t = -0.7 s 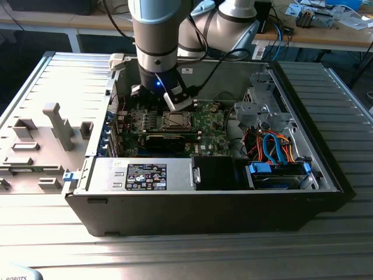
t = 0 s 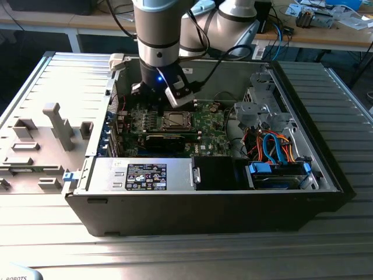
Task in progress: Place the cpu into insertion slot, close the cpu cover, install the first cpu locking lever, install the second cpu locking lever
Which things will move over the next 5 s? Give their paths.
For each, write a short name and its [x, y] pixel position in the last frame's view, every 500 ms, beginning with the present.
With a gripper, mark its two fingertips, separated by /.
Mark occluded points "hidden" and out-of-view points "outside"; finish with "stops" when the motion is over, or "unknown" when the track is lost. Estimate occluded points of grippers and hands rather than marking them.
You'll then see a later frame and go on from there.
metal cpu locking lever: [174, 122] [174, 122] [174, 123] [173, 125] [173, 127] stops
gripper: [162, 114]/[162, 114] [167, 117]/[167, 117] [170, 120]/[170, 120] [168, 124]/[168, 124] [163, 128]/[163, 128] [163, 131]/[162, 131] [161, 130]/[161, 130] stops

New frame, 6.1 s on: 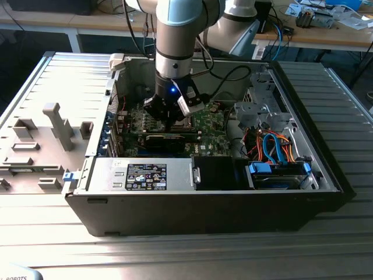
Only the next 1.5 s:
gripper: [169, 130]/[169, 130] [173, 126]/[172, 126] [176, 122]/[176, 122] [177, 116]/[176, 116]

